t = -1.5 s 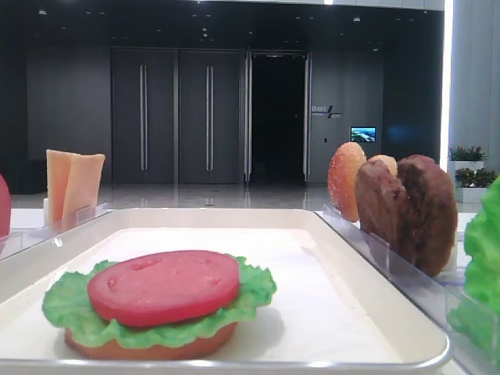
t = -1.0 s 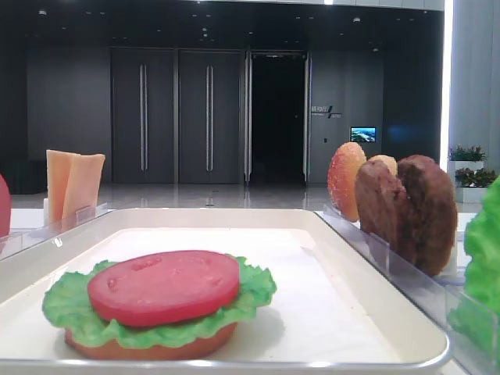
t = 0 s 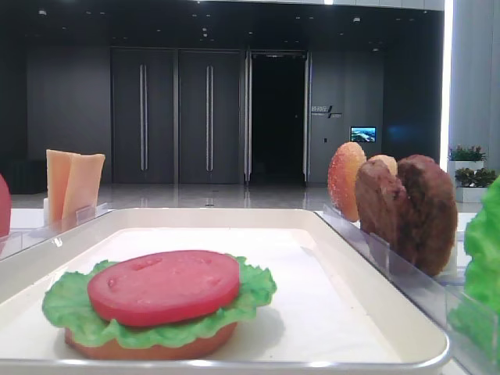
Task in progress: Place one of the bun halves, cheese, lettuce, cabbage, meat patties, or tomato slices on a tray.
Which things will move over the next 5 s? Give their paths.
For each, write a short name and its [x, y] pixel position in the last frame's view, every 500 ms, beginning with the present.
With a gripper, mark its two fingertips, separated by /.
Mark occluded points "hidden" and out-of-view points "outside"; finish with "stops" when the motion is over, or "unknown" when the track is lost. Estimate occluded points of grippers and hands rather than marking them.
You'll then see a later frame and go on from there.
robot's right gripper: outside outside outside outside [492, 43]/outside [392, 49]/[453, 54] [358, 115]/[421, 116] [356, 153]/[419, 151] [339, 147]/[401, 148] [336, 148]/[399, 149] [320, 188]/[382, 188]

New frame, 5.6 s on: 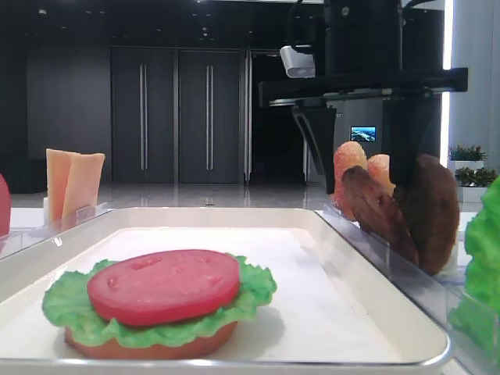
brown meat patty: [380, 216] [380, 216] [388, 215] [393, 213] [392, 150] [381, 67] [286, 74] [186, 81] [175, 147] [142, 170] [145, 194]
robot's right gripper: [337, 196]/[395, 191] [337, 202]/[395, 196] [364, 201]/[397, 196] [380, 198]/[398, 195] [378, 136]/[397, 134] [370, 42]/[391, 43] [285, 41]/[308, 52] [190, 45]/[213, 63] [162, 107]/[185, 124] [153, 121]/[174, 140] [152, 162]/[172, 181]

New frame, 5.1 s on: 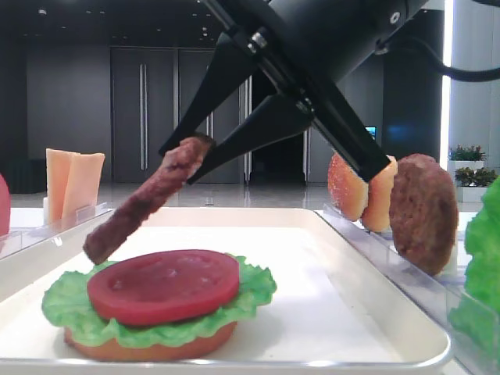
brown meat patty: [148, 198] [145, 203] [136, 225] [143, 233] [150, 240] [155, 248] [160, 256] [164, 262] stops
robot's right gripper: [157, 161]/[177, 180] [159, 161]/[178, 180] [150, 186]/[170, 206] [146, 181]/[176, 211] [130, 166]/[194, 228] [183, 159]/[249, 207] [232, 77]/[293, 112] [343, 76]/[403, 95] outside outside outside

